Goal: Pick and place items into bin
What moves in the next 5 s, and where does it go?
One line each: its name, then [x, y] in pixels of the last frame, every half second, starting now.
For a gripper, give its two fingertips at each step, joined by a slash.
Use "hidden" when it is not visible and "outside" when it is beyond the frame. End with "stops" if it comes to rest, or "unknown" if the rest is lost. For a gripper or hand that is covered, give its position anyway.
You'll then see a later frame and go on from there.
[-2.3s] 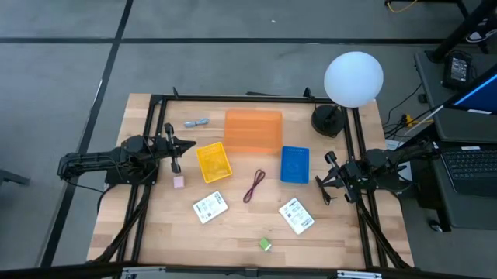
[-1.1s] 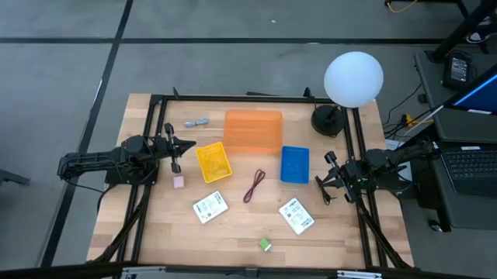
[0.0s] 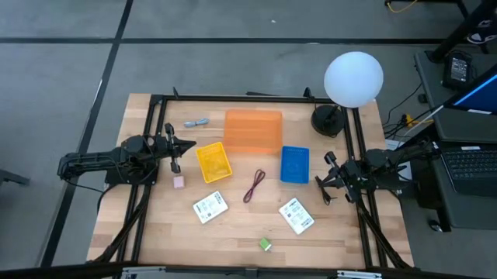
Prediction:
robot's left gripper: [196, 143]/[196, 143] [196, 143]/[196, 143] [196, 148]/[196, 148] [199, 139]/[199, 139] [208, 135]/[208, 135] [218, 136]/[218, 136] [223, 137]/[223, 137] [222, 134]/[222, 134] [219, 136]/[219, 136] [211, 147]/[211, 147] [202, 164]/[202, 165]
robot's right gripper: [319, 186]/[319, 186] [319, 185]/[319, 185] [315, 169]/[315, 169] [314, 150]/[314, 150] [311, 147]/[311, 147] [305, 145]/[305, 145] [304, 149]/[304, 149] [299, 145]/[299, 145] stops

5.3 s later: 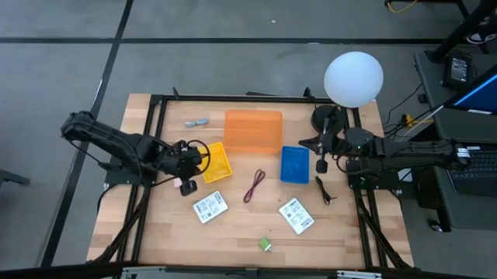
robot's left gripper: [199, 170]/[199, 171] [195, 164]/[198, 172] [191, 170]/[194, 181] [179, 172]/[184, 183] [179, 173]/[184, 183] [180, 174]/[186, 184] [179, 174]/[187, 181] [176, 177]/[186, 181] [169, 179]/[179, 181] [173, 180]/[183, 181] [174, 179]/[184, 179]

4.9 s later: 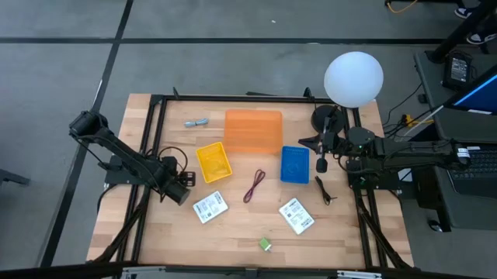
pink charger cube: hidden hidden hidden hidden hidden [200, 158] [202, 158] [208, 156] [212, 155] stops
robot's left gripper: [174, 179]/[184, 179] [172, 182]/[182, 182] [171, 183]/[180, 183] [175, 178]/[183, 181] [182, 169]/[189, 174] [193, 156]/[198, 163] [203, 155]/[207, 164] [207, 152]/[211, 162] [217, 153]/[220, 162] [217, 151]/[220, 159] [215, 150]/[218, 158]

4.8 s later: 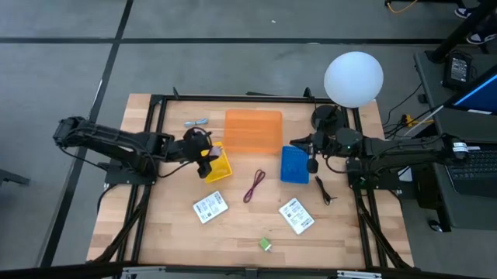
pink charger cube: [214, 152] [215, 157] hidden hidden hidden hidden hidden hidden hidden hidden [210, 164]
robot's left gripper: [214, 148]/[218, 156] [215, 155]/[219, 163] [215, 159]/[218, 167] [214, 160]/[217, 169] [213, 161]/[218, 169] [216, 159]/[220, 168] [216, 158]/[221, 168] [217, 160]/[220, 171] [218, 162]/[220, 169] [229, 167]/[229, 169] [225, 161]/[225, 161]

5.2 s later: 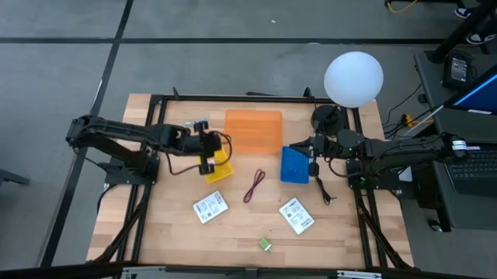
light blue bundled cable: [196, 122] [196, 122] [196, 122] hidden [196, 122] [196, 122] [196, 122] [196, 122] [197, 119] [210, 116] [223, 129]
robot's left gripper: [218, 148]/[218, 148] [202, 123]/[202, 123] [199, 110]/[200, 112] [197, 110]/[201, 118] [193, 115]/[197, 123] [190, 121]/[194, 129] [190, 123]/[193, 130] [191, 129]/[192, 130] [193, 121]/[194, 122] [209, 116]/[209, 117] [226, 130]/[226, 131]

